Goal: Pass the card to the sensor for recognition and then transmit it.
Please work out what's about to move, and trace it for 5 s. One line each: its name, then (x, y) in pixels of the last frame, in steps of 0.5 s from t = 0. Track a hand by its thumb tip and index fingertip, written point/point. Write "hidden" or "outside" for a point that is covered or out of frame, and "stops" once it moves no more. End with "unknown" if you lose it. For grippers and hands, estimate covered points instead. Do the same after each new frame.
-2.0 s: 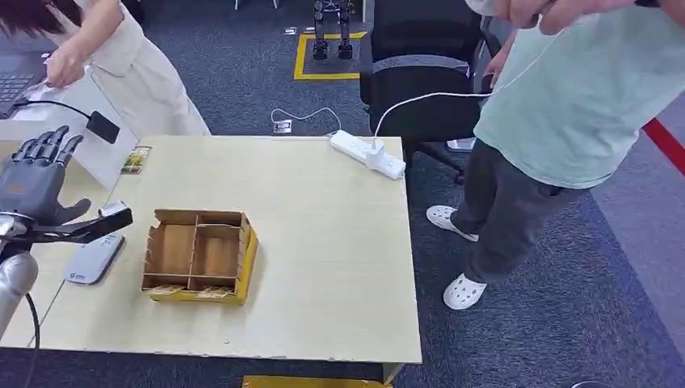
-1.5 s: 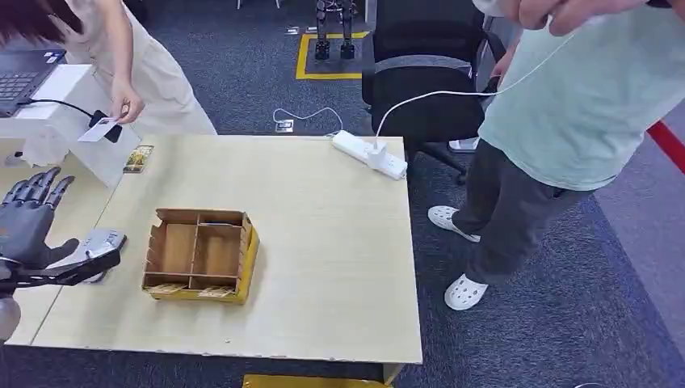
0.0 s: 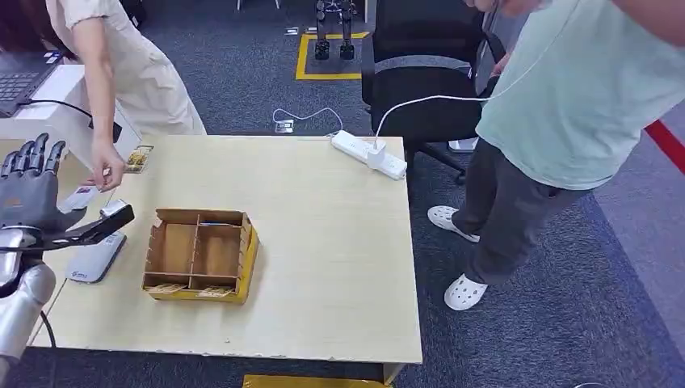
white card: (79, 198) (76, 187) (77, 182) (72, 194) (70, 221) (75, 238) (81, 251) (77, 248) (43, 186) (39, 147) (63, 132)
white handheld controller: hidden (471, 1) (474, 37) (474, 117) (479, 155) (484, 143) (483, 84) (475, 30) (445, 1) hidden hidden
robot hand: (85, 210)/(62, 143) (74, 191)/(67, 171) (73, 187)/(68, 175) (69, 200)/(65, 188) (69, 225)/(65, 214) (77, 242)/(72, 231) (83, 255)/(78, 244) (80, 253)/(75, 243) (45, 192)/(38, 184) (43, 153)/(35, 144) (63, 139)/(56, 129)
human hand (woman's) on the left: (98, 185)/(104, 190) (91, 179)/(87, 186) (94, 150)/(103, 165) (59, 101)/(65, 111) (49, 97)/(64, 111) (50, 96)/(73, 112) (54, 97)/(76, 112) (57, 98)/(79, 113) (53, 99)/(76, 113) (53, 101)/(74, 114) (52, 111)/(72, 124)
human hand (man's, with watch) on the right: (482, 1)/(469, 3) (487, 2)/(476, 7) (481, 30)/(460, 53) (478, 109)/(457, 136) (483, 149)/(461, 174) (489, 137)/(468, 161) (488, 78)/(462, 101) (481, 24)/(453, 45) (456, 2)/(439, 15) outside outside

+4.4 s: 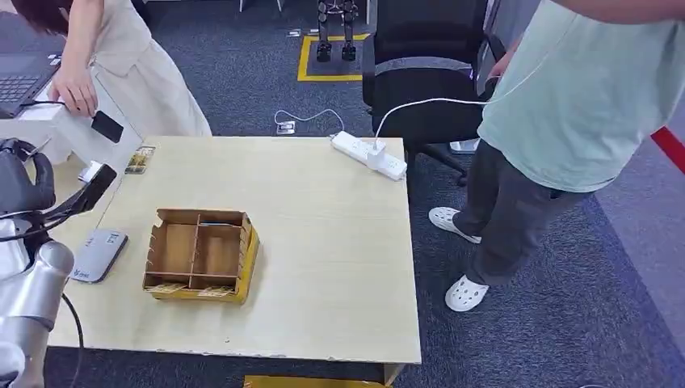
white card: (34, 150) (58, 135) (71, 114) (54, 82) (45, 92) stops
robot hand: (39, 155)/(31, 147) (59, 141)/(52, 132) (78, 146)/(65, 115) (78, 198)/(86, 133) (47, 257)/(71, 188) (133, 280)/(156, 218) (192, 292)/(210, 234) (201, 285)/(212, 226) (188, 275)/(196, 214) (173, 274)/(180, 217) (159, 276)/(168, 217)
human hand (woman's) on the left: (53, 99)/(75, 113) (52, 109)/(72, 122) (56, 101)/(69, 116) (44, 70)/(54, 80) (31, 85)/(46, 95) (35, 89)/(50, 99) (37, 91)/(52, 101) stops
human hand (man's, with watch) on the right: outside outside outside outside outside outside (562, 1)/(549, 1) outside (531, 2)/(540, 14) (543, 1)/(554, 7) outside
middle human hand (man's, without watch): (490, 76)/(497, 85) (488, 76)/(495, 85) (484, 77)/(492, 87) (476, 78)/(487, 90) (474, 77)/(484, 90) (476, 77)/(487, 90) stops

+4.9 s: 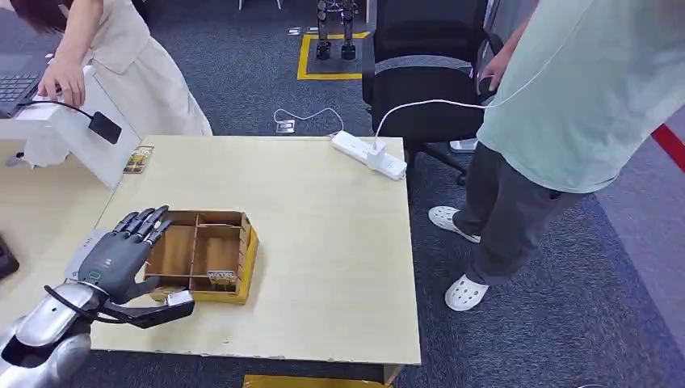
white handheld controller: hidden hidden hidden hidden (591, 3) (572, 8) (544, 15) (542, 17) (529, 27) (516, 50) (512, 60)
robot hand: (158, 279)/(169, 222) (159, 264)/(166, 198) (98, 286)/(122, 214) (67, 303)/(102, 229) (88, 316)/(122, 245) (121, 334)/(148, 265) (148, 326)/(163, 262) (166, 323)/(176, 258) (176, 310)/(180, 248) (179, 305)/(181, 244) (175, 303)/(175, 241)
human hand (man's, with watch) on the right: outside outside outside outside (587, 2)/(571, 3) (567, 5)/(549, 15) (541, 11)/(520, 27) (539, 14)/(517, 30) (528, 22)/(508, 41) (517, 43)/(496, 65) (513, 53)/(492, 75)

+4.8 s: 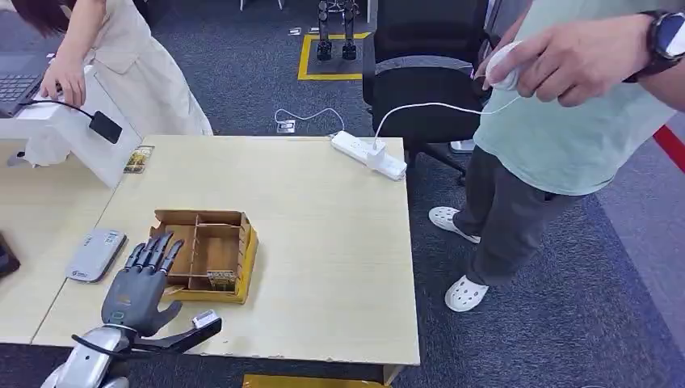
yellow hotel card: (165, 289) (165, 289) (165, 289) (165, 289) (165, 289) (165, 289) (165, 289) (156, 305) (154, 310) (147, 290) (85, 239)
yellow hotel card: (222, 281) (222, 281) (222, 281) (222, 281) (222, 281) (222, 281) (222, 281) (220, 291) (219, 295) (218, 294) (208, 288)
divided cardboard box: (200, 256) (200, 256) (200, 256) (200, 256) (200, 256) (200, 256) (200, 256) (194, 268) (192, 273) (193, 271) (190, 262)
white handheld controller: (508, 65) (516, 51) (523, 41) (527, 36) (532, 31) (535, 27) (536, 26) (543, 28) hidden hidden hidden
robot hand: (180, 304)/(181, 242) (167, 300)/(165, 239) (159, 300)/(156, 238) (156, 304)/(155, 241) (154, 308)/(154, 245) (154, 314)/(155, 252) (156, 323)/(160, 267) (152, 315)/(155, 294) (152, 316)/(154, 303) (141, 296)/(139, 282) (87, 251)/(85, 236)
human hand (man's, with watch) on the right: (511, 58)/(489, 80) (517, 44)/(496, 66) (523, 35)/(501, 56) (527, 30)/(505, 51) (531, 25)/(509, 47) (534, 22)/(513, 44) (537, 22)/(517, 44) (543, 23)/(523, 45) (588, 6)/(573, 10) outside outside

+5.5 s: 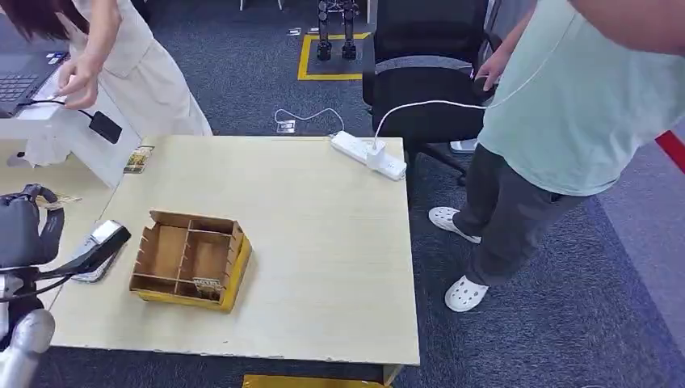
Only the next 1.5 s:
yellow hotel card: (58, 200) (76, 147) (98, 140) (135, 140)
robot hand: (57, 210)/(52, 197) (76, 155)/(72, 143) (83, 154)/(71, 131) (73, 167)/(32, 108)
human hand (woman's) on the left: (61, 85)/(57, 95) (50, 116)/(56, 129) (86, 125)/(93, 133) (135, 134)/(140, 139)

